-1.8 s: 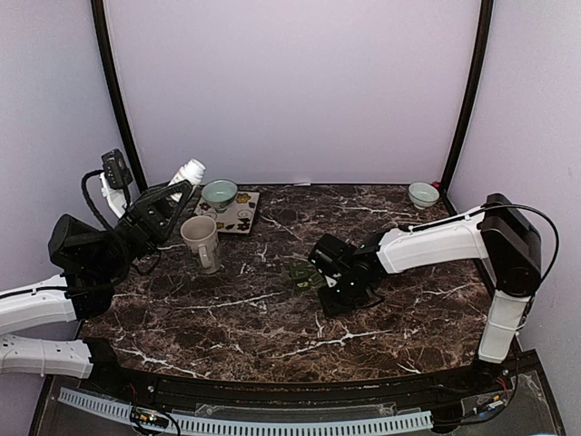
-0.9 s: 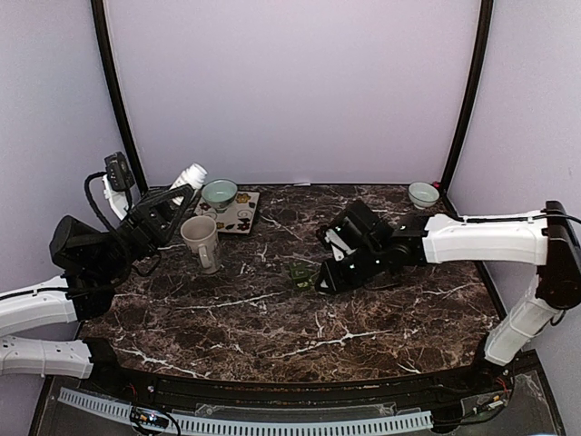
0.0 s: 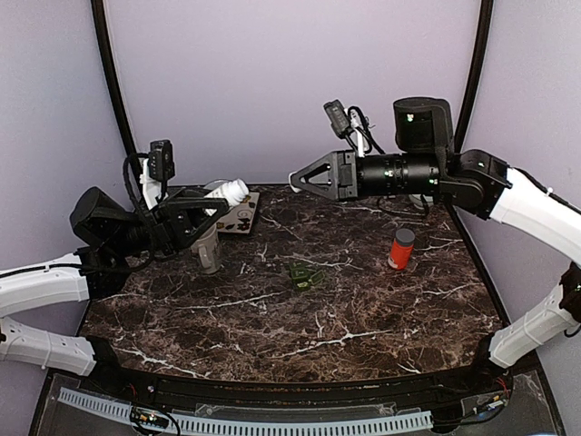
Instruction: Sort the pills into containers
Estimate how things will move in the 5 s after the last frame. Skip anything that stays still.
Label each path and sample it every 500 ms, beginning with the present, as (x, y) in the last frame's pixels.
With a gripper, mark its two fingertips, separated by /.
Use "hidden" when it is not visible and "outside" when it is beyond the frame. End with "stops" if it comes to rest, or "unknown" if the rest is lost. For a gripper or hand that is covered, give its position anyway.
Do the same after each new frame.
white pill bottle: (226, 196) (237, 204) (239, 205) (239, 204) (238, 204) (237, 203) (234, 201) stops
white bottle cap: (294, 182) (284, 183) (272, 194) (264, 196) (260, 195) (257, 194) stops
robot's left gripper: (232, 196)/(226, 203) (246, 205)/(239, 212) (248, 205)/(240, 213) (248, 205)/(240, 212) (247, 205)/(239, 212) (245, 204)/(237, 212) (244, 202)/(235, 210) (244, 199)/(235, 206) stops
robot's right gripper: (293, 180)/(299, 181) (284, 180)/(289, 181) (268, 196)/(272, 196) (262, 195)/(266, 195) (258, 196)/(262, 196) (254, 194)/(258, 194) stops

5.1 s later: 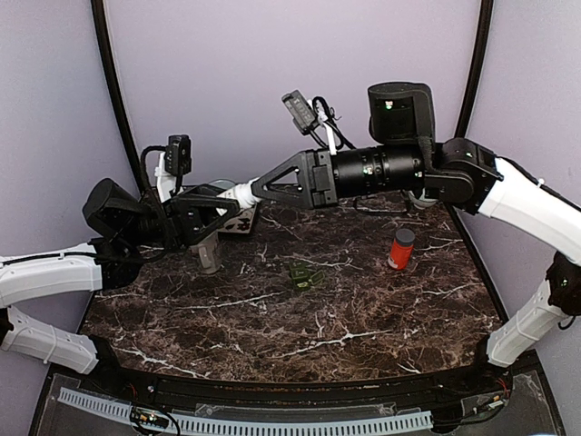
white pill bottle: (237, 198) (234, 194) (232, 193) (228, 184) (224, 173) (225, 172) (233, 181) (243, 198) (243, 197) (249, 199) (254, 192)
white bottle cap: (255, 190) (251, 186) (247, 184) (243, 174) (239, 163) (240, 161) (246, 170) (253, 185) (251, 185) (257, 186) (263, 181)
robot's left gripper: (246, 199)/(238, 206) (244, 195)/(236, 202) (243, 195)/(233, 202) (239, 187)/(229, 194) (238, 172)/(232, 182) (237, 171)/(238, 185) (241, 176)/(249, 192) (247, 189)/(259, 204) (242, 188)/(256, 201) (249, 190)/(263, 204) (256, 186)/(269, 201)
robot's right gripper: (251, 192)/(257, 191) (247, 188)/(253, 186) (242, 190)/(248, 188) (234, 184)/(240, 183) (230, 168)/(237, 170) (230, 167)/(238, 171) (236, 172)/(244, 177) (244, 188)/(253, 193) (245, 188)/(254, 193) (239, 191)/(255, 200) (260, 191)/(278, 201)

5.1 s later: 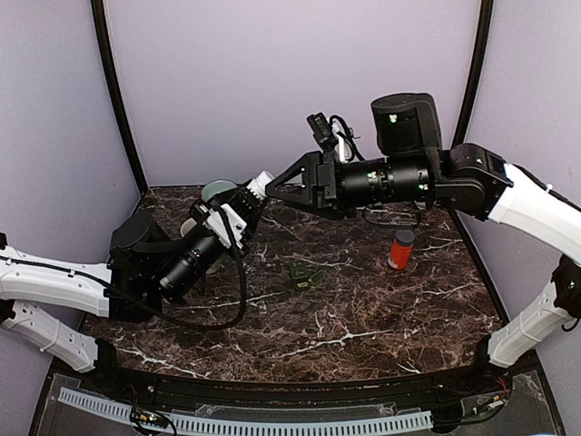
white pill bottle: (254, 191) (242, 173) (260, 199) (263, 210) (264, 213) (266, 214) (265, 216) (263, 211) (261, 201) (258, 194) (253, 195)
white bottle cap: (264, 180) (254, 162) (274, 192) (278, 203) (279, 207) (281, 208) (280, 210) (277, 204) (273, 193) (269, 184) (261, 184)
robot's left gripper: (253, 182)/(267, 197) (245, 168)/(256, 182) (267, 200)/(266, 213) (273, 217)/(267, 228) (274, 221)/(267, 230) (276, 220)/(269, 229) (276, 222)/(269, 232) (274, 219)/(267, 229) (270, 200)/(271, 216) (265, 187)/(275, 203) (252, 187)/(266, 200)
robot's right gripper: (266, 191)/(283, 201) (302, 184)/(318, 184) (309, 193)/(323, 181) (288, 216)/(301, 201) (279, 220)/(291, 205) (276, 219)/(286, 205) (272, 216)/(279, 207) (269, 213)/(276, 206) (261, 193)/(270, 192) (260, 182)/(271, 185) (252, 184)/(262, 189)

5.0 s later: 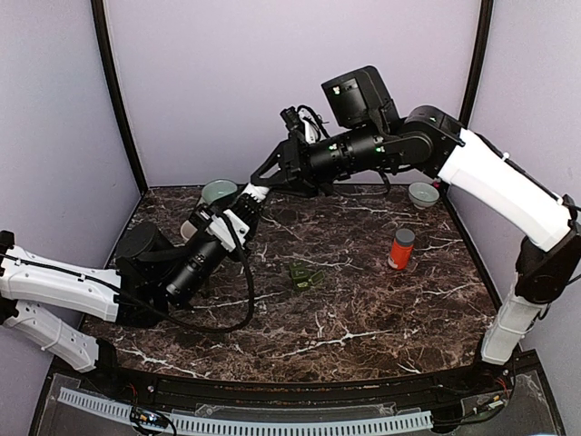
white pill bottle: (252, 195) (253, 195) (260, 193) (272, 194) (277, 197) (276, 203) (276, 204) (276, 199) (275, 193) (281, 197) (281, 197)
white bottle cap: (261, 184) (262, 183) (271, 182) (286, 186) (292, 191) (292, 197) (291, 198) (290, 192) (289, 185) (296, 190) (295, 189)
robot's left gripper: (251, 187)/(265, 200) (262, 189)/(277, 203) (263, 184)/(275, 199) (275, 177)/(278, 192) (286, 206)/(282, 217) (288, 206)/(283, 217) (288, 208)/(283, 219) (282, 190)/(284, 204) (277, 183)/(286, 199) (286, 189)/(295, 207) (286, 189)/(295, 207)
robot's right gripper: (251, 183)/(261, 189) (245, 177)/(259, 186) (278, 138)/(292, 149) (293, 162)/(308, 162) (298, 181)/(311, 176) (282, 202)/(296, 194) (284, 199)/(290, 196) (277, 178)/(285, 180) (275, 174)/(283, 178) (268, 170)/(284, 179) (281, 180)/(297, 187)

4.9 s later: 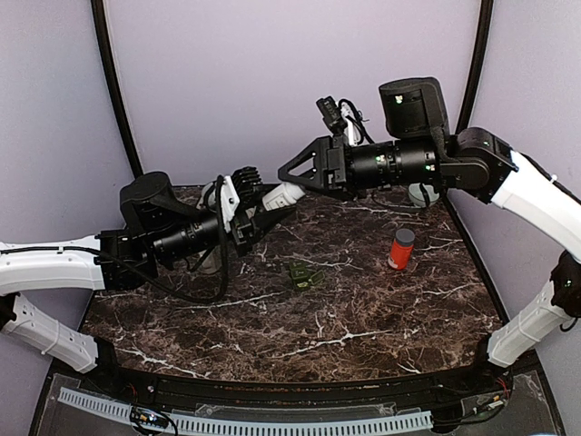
white pill bottle: (281, 197) (281, 198) (281, 198) (282, 199) (301, 202) (350, 248) (384, 282) (388, 287) (388, 287) (386, 284) (379, 273)
white bottle cap: (295, 189) (295, 189) (295, 189) (296, 190) (312, 192) hidden hidden hidden hidden hidden hidden
robot's left gripper: (286, 188)/(294, 206) (287, 190)/(295, 207) (286, 189)/(294, 206) (283, 185)/(296, 209) (261, 183)/(284, 216) (250, 187)/(275, 216) (262, 210)/(285, 237) (267, 221)/(289, 247) (269, 226)/(291, 251) stops
robot's right gripper: (279, 175)/(295, 183) (285, 186)/(296, 191) (284, 187)/(293, 191) (285, 185)/(294, 189) (303, 187)/(313, 190) (356, 242)/(367, 239) (383, 275)/(392, 273) (390, 282)/(399, 281) (387, 280)/(398, 279) (383, 274)/(392, 273) (375, 263)/(385, 261)

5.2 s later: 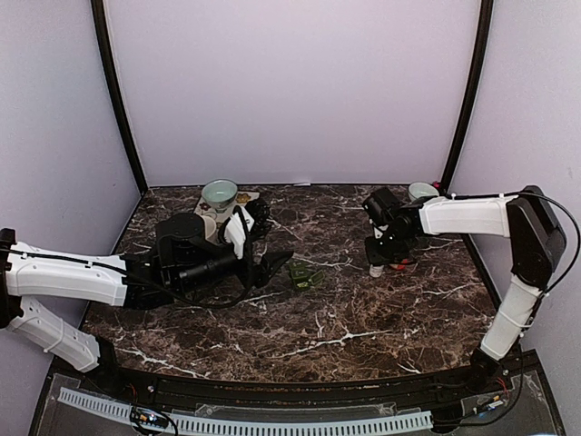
robot's left gripper: (271, 228)/(292, 252) (271, 228)/(292, 252) (271, 229)/(292, 253) (271, 228)/(291, 252) (270, 229)/(290, 246) (276, 240)/(292, 249) (283, 258)/(295, 262) (285, 267)/(297, 270) stops
robot's right gripper: (374, 260)/(383, 258) (371, 255)/(380, 254) (369, 256)/(383, 254) (369, 249)/(384, 247) (357, 235)/(372, 233) (341, 250)/(350, 249) (334, 265)/(341, 264) (329, 272)/(337, 272) (328, 273)/(335, 273) stops

